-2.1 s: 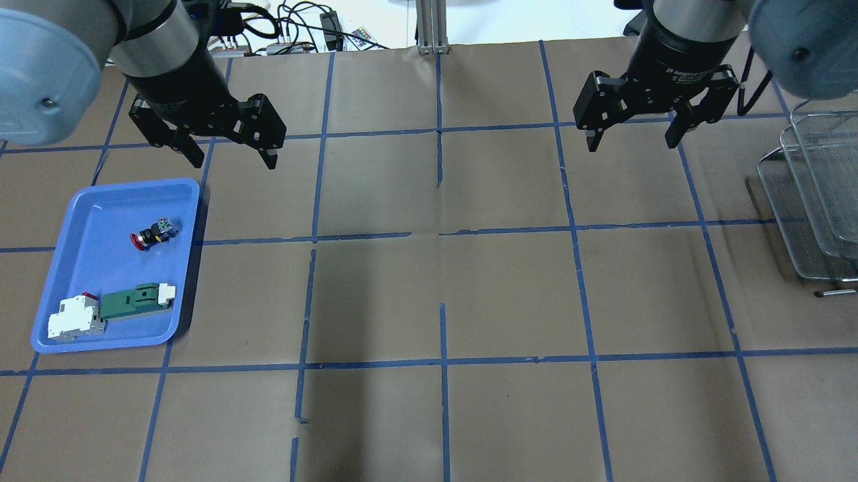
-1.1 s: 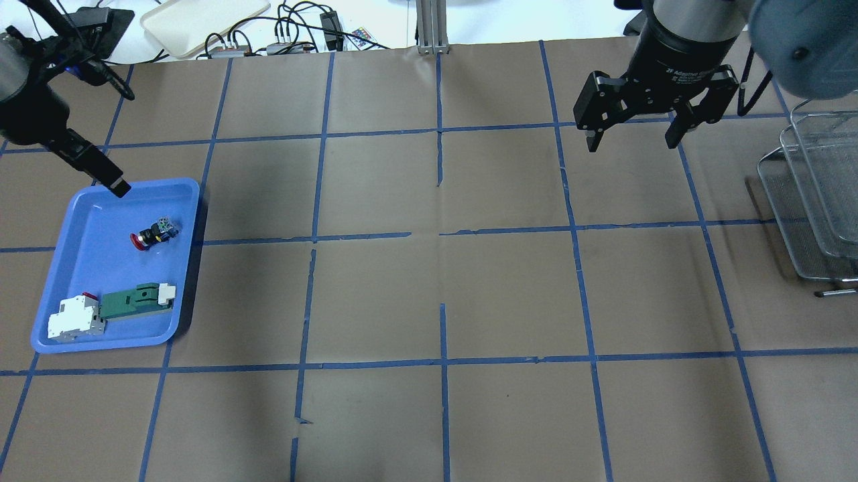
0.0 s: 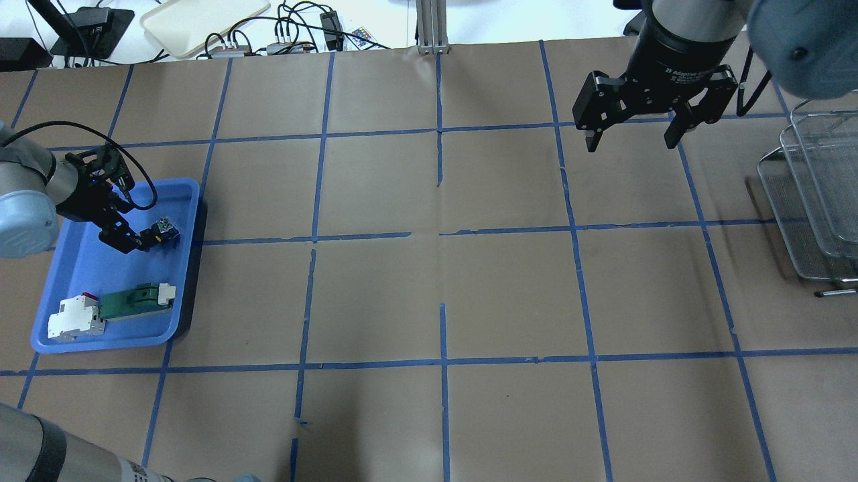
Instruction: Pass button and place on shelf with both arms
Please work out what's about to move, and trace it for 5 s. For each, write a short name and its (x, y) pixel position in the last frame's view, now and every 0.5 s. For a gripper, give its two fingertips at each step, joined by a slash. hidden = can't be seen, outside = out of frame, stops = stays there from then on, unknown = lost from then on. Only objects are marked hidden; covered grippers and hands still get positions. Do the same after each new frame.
red push button: (154, 234) (154, 233) (152, 230) (148, 228) (164, 201) (257, 163) (356, 125) (441, 124) (490, 123) (514, 121) (538, 121)
robot's left gripper: (129, 212)/(146, 246) (138, 210)/(154, 241) (145, 217)/(158, 241) (148, 227)/(154, 238) (158, 201)/(163, 212) (243, 166)/(246, 179) (362, 124)/(364, 139) (448, 121)/(448, 140) (502, 123)/(502, 143) (518, 124)/(518, 144) (531, 119)/(532, 140)
robot's right gripper: (594, 147)/(666, 143) (594, 148)/(666, 145) (594, 152)/(665, 149) (593, 149)/(665, 145) (599, 147)/(671, 143) (597, 132)/(666, 135) (587, 121)/(643, 109) (577, 118)/(604, 79) (598, 124)/(603, 72) (604, 147)/(598, 85) (572, 162)/(565, 95)

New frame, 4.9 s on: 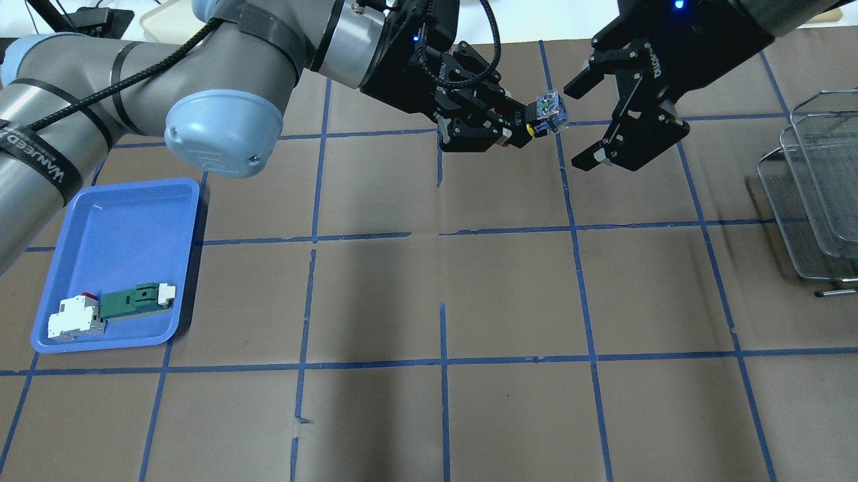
red push button: (535, 120) (550, 130) (550, 130) (548, 125) (549, 125) (574, 126) (721, 115) (839, 127) (854, 149) hidden hidden
robot's left gripper: (529, 119)/(529, 140) (543, 130)/(543, 152) (545, 128)/(545, 152) (544, 127)/(544, 151) (536, 96)/(538, 158) (483, 91)/(492, 152) (367, 126)/(393, 174) (253, 131)/(292, 171) (191, 153)/(251, 167) (182, 154)/(251, 156) (210, 152)/(280, 151)
robot's right gripper: (577, 164)/(569, 98) (560, 154)/(555, 86) (557, 151)/(555, 88) (557, 137)/(556, 96) (556, 138)/(554, 106) (583, 135)/(582, 105) (731, 119)/(732, 95) outside outside outside outside

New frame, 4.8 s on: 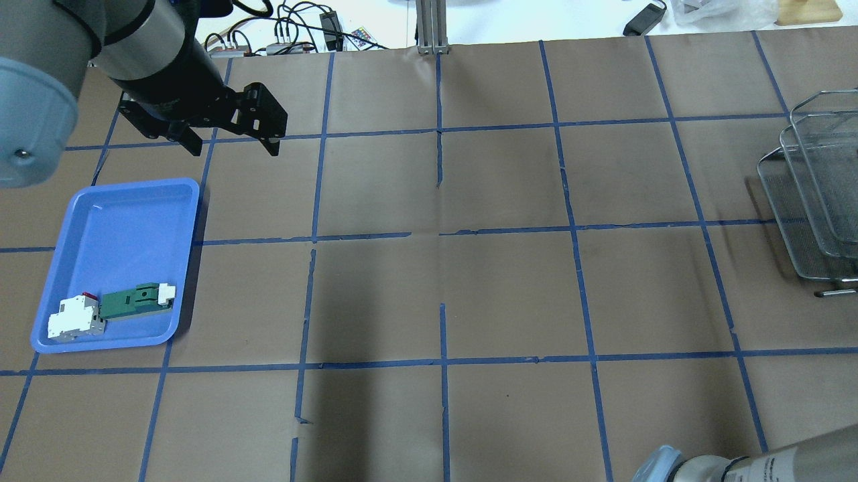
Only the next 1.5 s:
robot's left gripper: (203, 150)/(273, 149) (210, 157)/(281, 156) (213, 163)/(284, 162) (213, 170)/(283, 169)
robot's right gripper: outside outside (708, 130)/(753, 93) (586, 137)/(652, 121)

